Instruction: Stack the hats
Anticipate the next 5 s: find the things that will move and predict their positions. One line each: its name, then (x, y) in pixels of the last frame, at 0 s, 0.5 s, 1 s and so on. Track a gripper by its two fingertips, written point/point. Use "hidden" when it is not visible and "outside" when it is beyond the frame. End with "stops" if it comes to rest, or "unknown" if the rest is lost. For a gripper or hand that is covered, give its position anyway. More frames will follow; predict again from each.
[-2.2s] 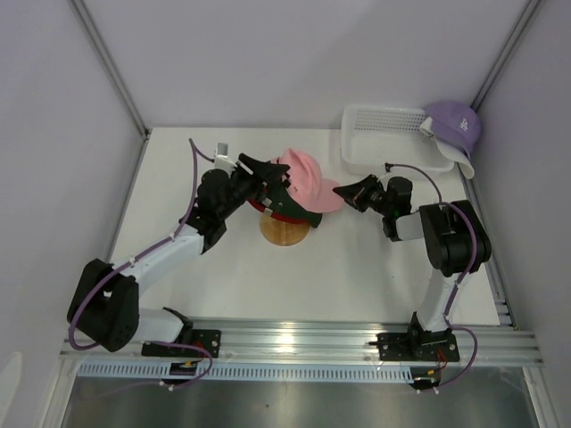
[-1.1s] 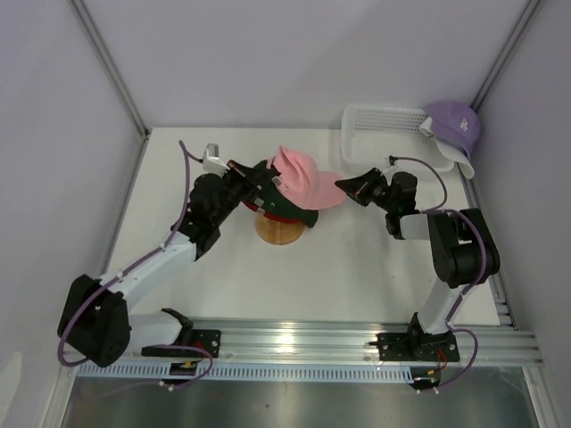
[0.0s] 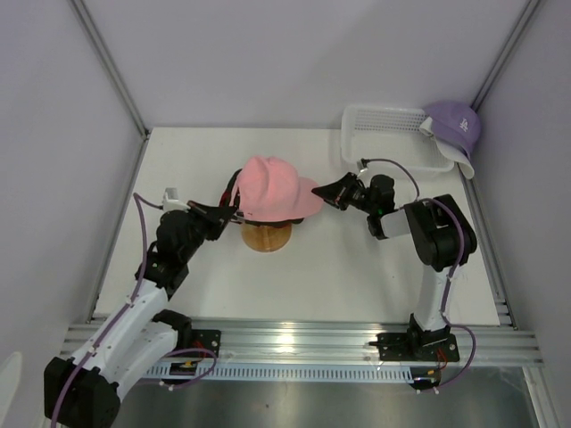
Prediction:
robot's left gripper: (233, 208)/(233, 208) (226, 208)/(228, 206) (202, 168)/(213, 162) (218, 170)/(228, 169) (227, 177)/(236, 176) (235, 173)/(237, 173) (224, 171)/(224, 171) (217, 192)/(217, 192) (222, 196)/(222, 196) (224, 193)/(228, 192) (221, 208)/(231, 204)
robot's right gripper: (315, 192)/(315, 192) (308, 190)/(308, 190) (308, 182)/(308, 182) (308, 181)/(308, 181) (308, 181)/(308, 181) (308, 180)/(308, 180) (307, 179)/(307, 179) stops

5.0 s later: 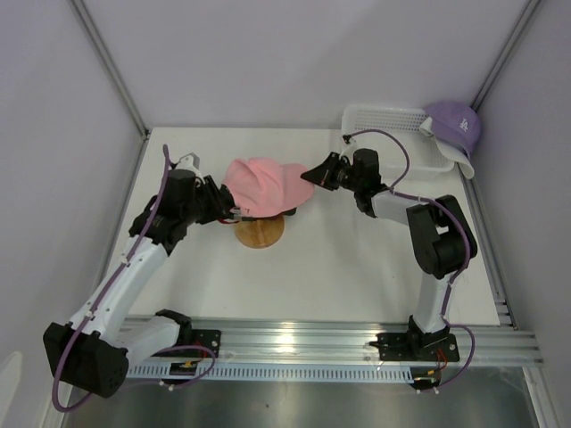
purple cap: (454, 126) (454, 126) (454, 126) (454, 126) (454, 126) (454, 126) (454, 126) (454, 126) (455, 124) (458, 112) (406, 109)
robot's left gripper: (221, 208)/(231, 204) (226, 203)/(226, 203) (229, 213)/(229, 213) (217, 215)/(223, 213) (191, 201)/(222, 194) (204, 184)/(235, 184) (197, 177)/(226, 173) (197, 177)/(225, 172) (194, 177)/(221, 171) (192, 179)/(218, 173) (189, 179)/(215, 173)
robot's right gripper: (305, 176)/(305, 176) (302, 177)/(302, 177) (301, 176)/(301, 176) (298, 179)/(303, 181) (349, 142)/(371, 150) (475, 95)/(499, 115) (453, 129)/(457, 154) (454, 128)/(453, 149) (455, 128)/(455, 142) (454, 132)/(454, 132) (446, 66)/(446, 66)

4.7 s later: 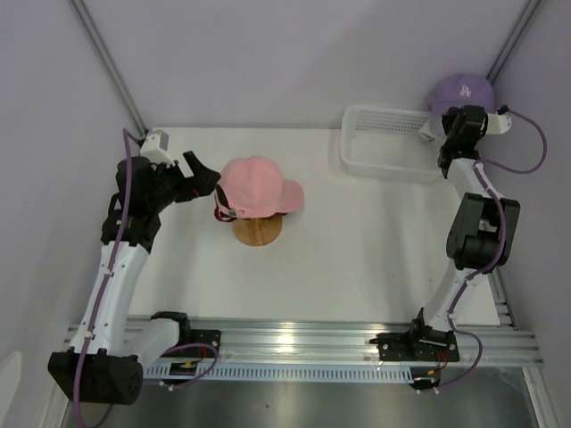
purple cap: (461, 102) (357, 117) (252, 131) (225, 149) (220, 159) (218, 155) (220, 159) (219, 164) (238, 168) (255, 170) (260, 172)
robot's left gripper: (191, 180)/(218, 174) (184, 180)/(210, 172) (169, 184)/(190, 167) (151, 201)/(164, 180) (181, 199)/(189, 184) (182, 197)/(189, 182) (198, 191)/(205, 180) (205, 186)/(208, 178) (191, 176)/(191, 176) (207, 173)/(207, 173) (209, 180)/(209, 180)
robot's right gripper: (453, 109)/(453, 109) (418, 45)/(418, 45) (282, 126)/(282, 126) (266, 150)/(266, 150) (263, 150)/(263, 150) (265, 147)/(265, 147) (264, 149)/(264, 149) (259, 154)/(259, 154) (274, 153)/(274, 153) (305, 164)/(305, 164) (306, 166)/(306, 166)

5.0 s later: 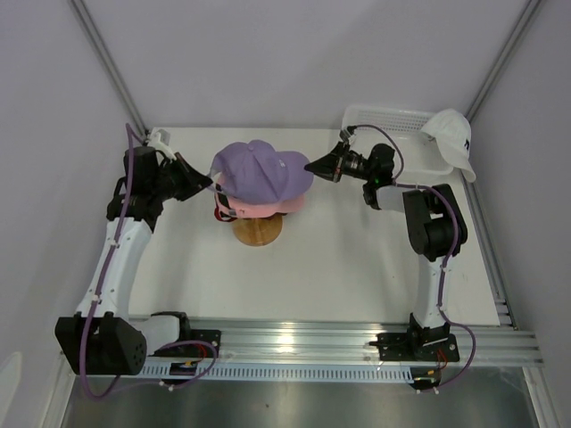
pink cap: (258, 188) (251, 190) (250, 190) (249, 190) (247, 190) (240, 191) stops
purple cap: (260, 172) (254, 179) (251, 185) (250, 186) (246, 186) (238, 183) stops
white cap: (451, 142) (451, 142) (451, 142) (451, 142) (451, 142) (451, 142) (451, 142) (451, 142) (451, 142) (454, 136) (460, 125)
dark green cap: (254, 192) (248, 193) (247, 193) (247, 193) (245, 194) (239, 195) stops
red cap: (251, 196) (246, 198) (244, 199) (244, 199) (243, 199) (238, 202) stops
wooden hat stand: (257, 225) (252, 226) (251, 226) (251, 226) (249, 227) stops
robot's left gripper: (210, 180)/(210, 180) (208, 196)/(208, 196) (209, 205)/(209, 205) (213, 209)/(213, 209) (212, 209)/(212, 209) (183, 205)/(199, 196) (149, 192)/(181, 180) (158, 193)/(189, 183) (156, 191)/(187, 181) (159, 183)/(189, 172) (158, 182)/(189, 172)
robot's right gripper: (306, 167)/(306, 167) (297, 174)/(297, 174) (292, 183)/(292, 183) (287, 191)/(287, 191) (286, 190)/(286, 190) (290, 181)/(304, 186) (389, 114)/(412, 127) (448, 168)/(464, 193) (461, 166)/(470, 190) (469, 160)/(469, 160) (480, 134)/(480, 134)

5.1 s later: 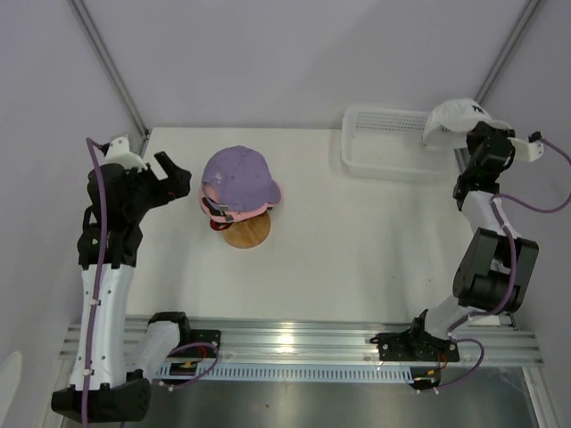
white cap: (461, 123) (351, 65) (245, 124) (226, 132) (221, 139) (221, 138) (234, 138) (243, 161) (244, 170) (242, 179) (239, 181)
robot's left gripper: (157, 182)/(188, 172) (164, 186)/(194, 178) (181, 198)/(205, 186) (178, 202)/(199, 189) (181, 193)/(198, 181) (202, 187)/(202, 186) (188, 170)/(188, 170) (208, 181)/(208, 181) (205, 188)/(205, 188) (202, 207)/(202, 207) (202, 213)/(202, 213)
robot's right gripper: (482, 123)/(482, 123) (408, 59)/(408, 59) (284, 103)/(284, 103) (281, 96)/(281, 96) (275, 103)/(275, 103) (272, 104)/(272, 104) (287, 107)/(287, 107) (288, 141)/(288, 141) (292, 159)/(292, 159) (287, 174)/(287, 174) (288, 185)/(288, 185)

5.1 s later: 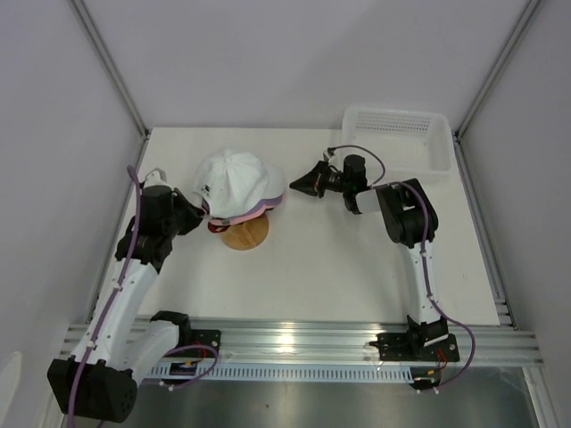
pink cap: (240, 194) (238, 193) (237, 194) (235, 194) (232, 195) (231, 195) (227, 196) stops
purple cap: (240, 187) (238, 185) (238, 186) (235, 186) (231, 186) (230, 188) (227, 189) stops
white cap: (238, 182) (237, 178) (239, 177) (239, 176) (228, 175) (228, 178) (224, 179) (224, 179) (223, 179) (220, 179) (219, 180)
robot's left gripper: (201, 211)/(201, 211) (192, 205)/(200, 201) (188, 180)/(198, 174) (198, 172)/(198, 172) (182, 185)/(182, 185) (199, 215)/(199, 215) stops
robot's right gripper: (290, 186)/(290, 186) (292, 168)/(293, 177) (282, 165)/(285, 173) (273, 163)/(278, 169) (272, 167)/(279, 174) (270, 170)/(276, 178) (270, 161)/(275, 168) (267, 170)/(270, 180) (264, 164)/(266, 174) (253, 159)/(255, 168) (251, 162)/(251, 162)

